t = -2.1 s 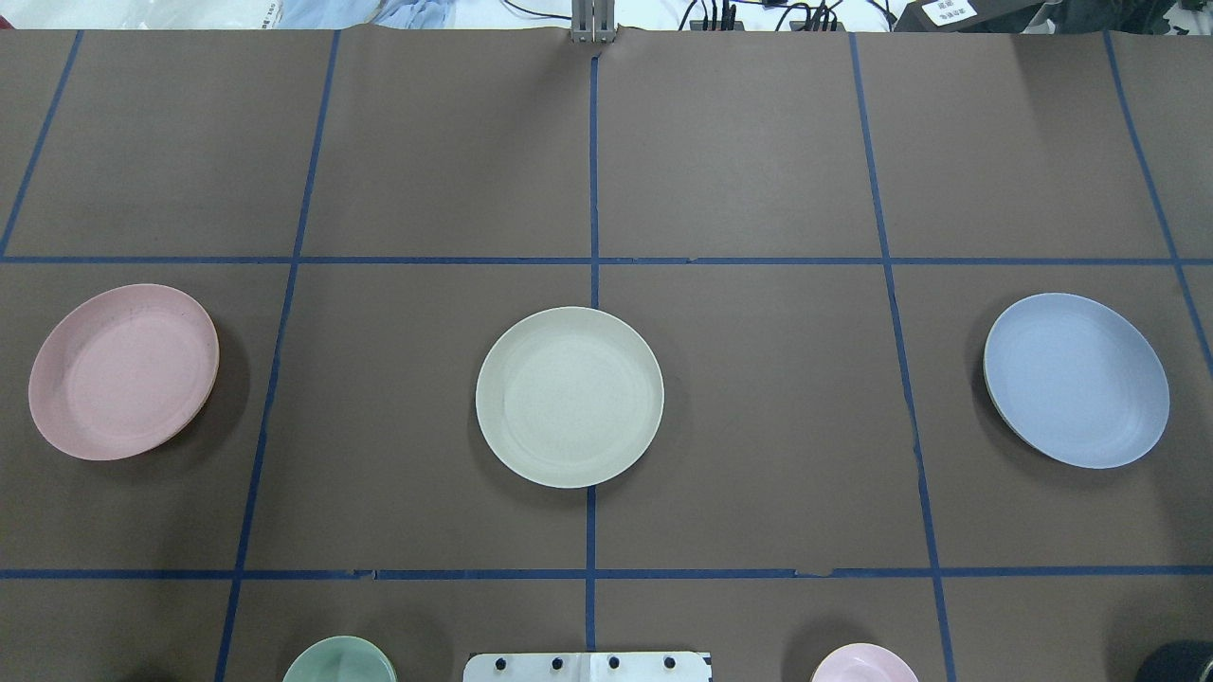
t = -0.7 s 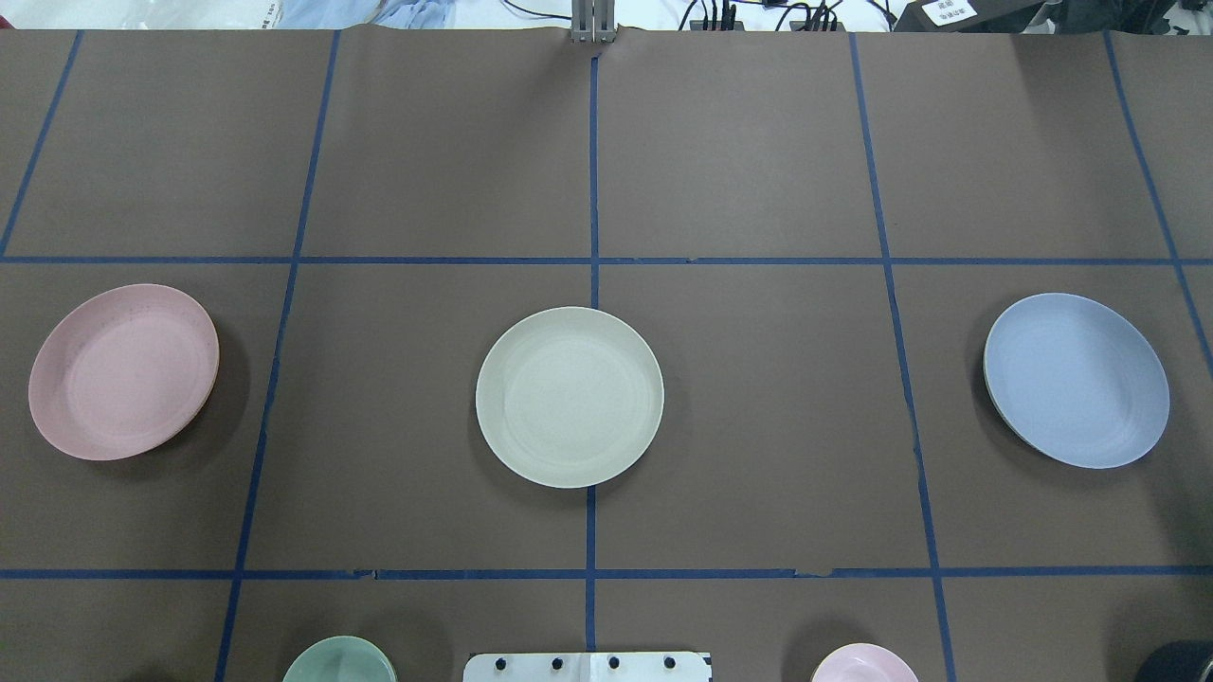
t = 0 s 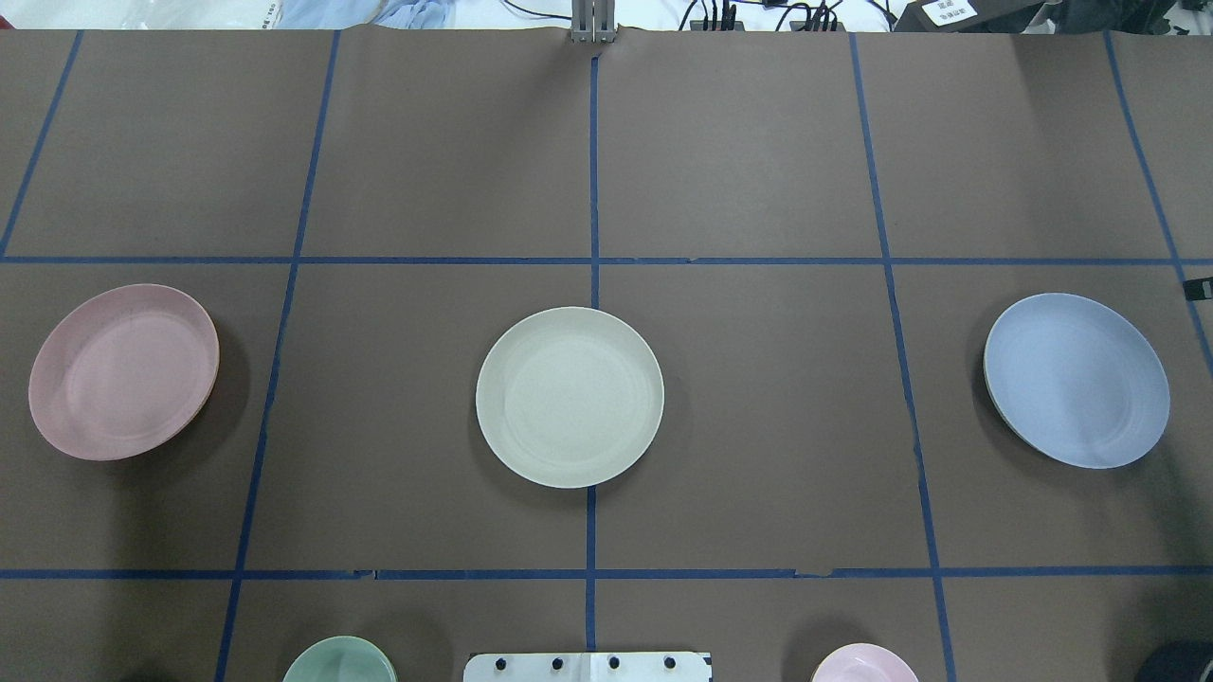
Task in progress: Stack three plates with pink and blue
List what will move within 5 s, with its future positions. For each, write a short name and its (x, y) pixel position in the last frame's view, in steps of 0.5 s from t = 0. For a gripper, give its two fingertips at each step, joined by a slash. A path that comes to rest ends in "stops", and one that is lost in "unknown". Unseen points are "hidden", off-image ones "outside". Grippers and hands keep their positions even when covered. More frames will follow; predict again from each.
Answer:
pink plate: (123, 371) (123, 371) (130, 376) (150, 392) (252, 366) (396, 317) (520, 370) (572, 401) stops
robot's left gripper: outside outside/(31, 357) (41, 361)/(72, 370) (79, 367)/(84, 369) (126, 315)/(129, 316) (289, 277)/(292, 277) (449, 355)/(453, 356) (478, 376)/(486, 377) (412, 316)/(464, 328) (268, 255)/(325, 290) (250, 250)/(307, 287)
robot's right gripper: (1171, 290)/outside (1174, 303)/outside (1174, 304)/outside (1174, 304)/outside (1174, 305)/outside (1172, 304)/outside (1170, 305)/outside (1170, 305)/outside (1175, 311)/outside (1208, 353)/outside (1164, 376)/outside

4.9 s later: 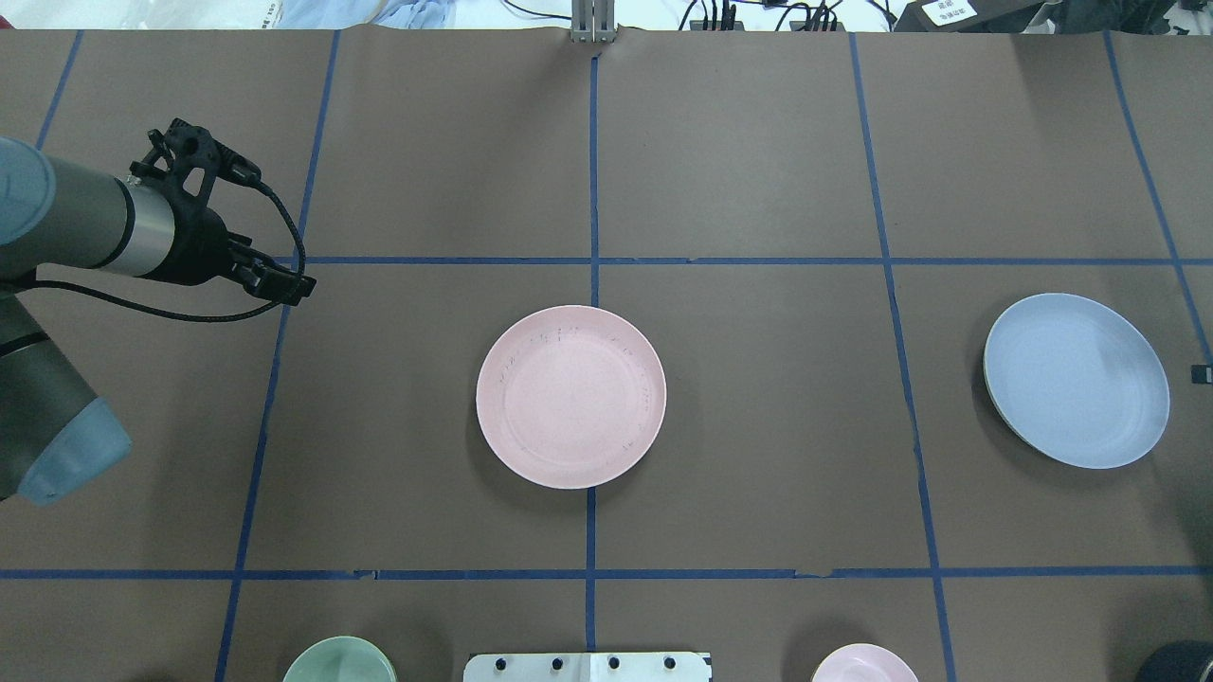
blue plate: (1077, 379) (1077, 379) (1070, 379) (1060, 388) (888, 298) (680, 290) (598, 333) (579, 368) (570, 394) stops
robot's left gripper: (250, 250)/(307, 287) (249, 249)/(307, 286) (249, 249)/(307, 286) (249, 250)/(308, 285) (250, 251)/(309, 285) (249, 251)/(309, 285) (250, 253)/(310, 287) (251, 254)/(311, 288) (252, 255)/(311, 289) (239, 249)/(299, 283) (189, 233)/(252, 266)
robot's right gripper: (1181, 373)/outside (1128, 388)/(1183, 388) (1125, 391)/(1154, 391) (1099, 365)/(1103, 365) (974, 289)/(977, 290) (771, 286)/(774, 286) (678, 332)/(681, 332) (657, 358)/(663, 358) (642, 333)/(704, 342) (781, 245)/(856, 241) (1078, 222)/(1144, 195)

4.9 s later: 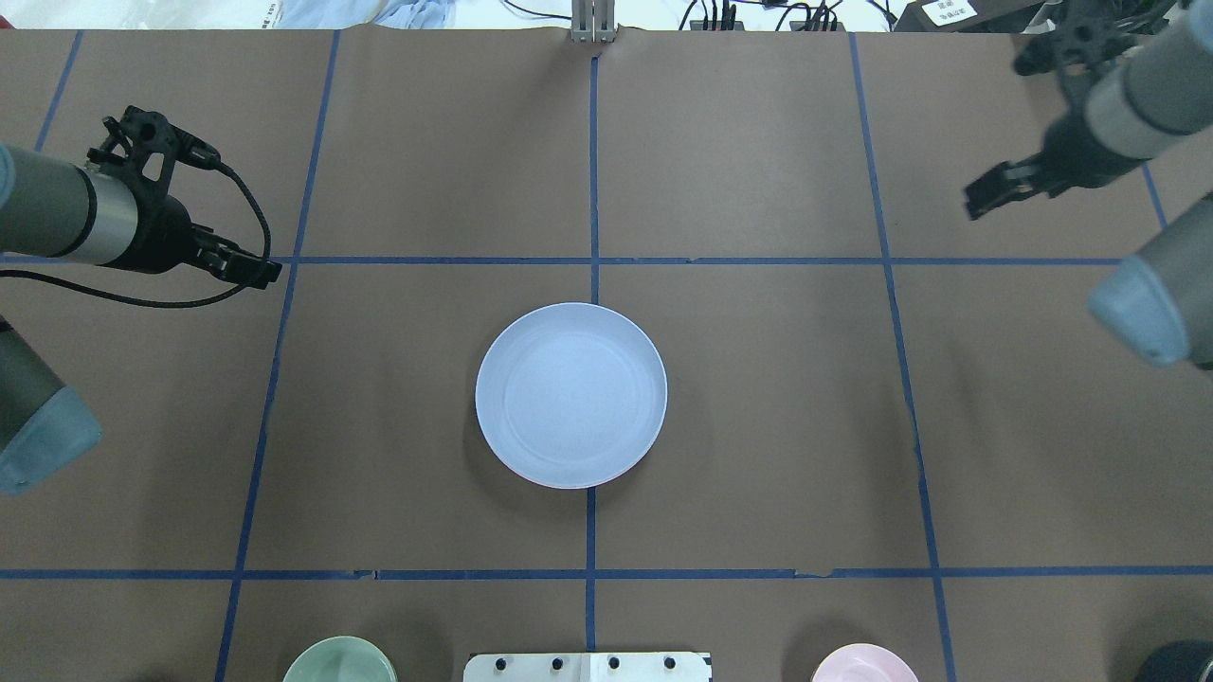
robot's left gripper: (204, 238)/(267, 270) (128, 221)/(190, 257) outside outside outside outside outside stops
robot's right gripper: (1007, 216)/(1077, 192) outside outside outside outside stops

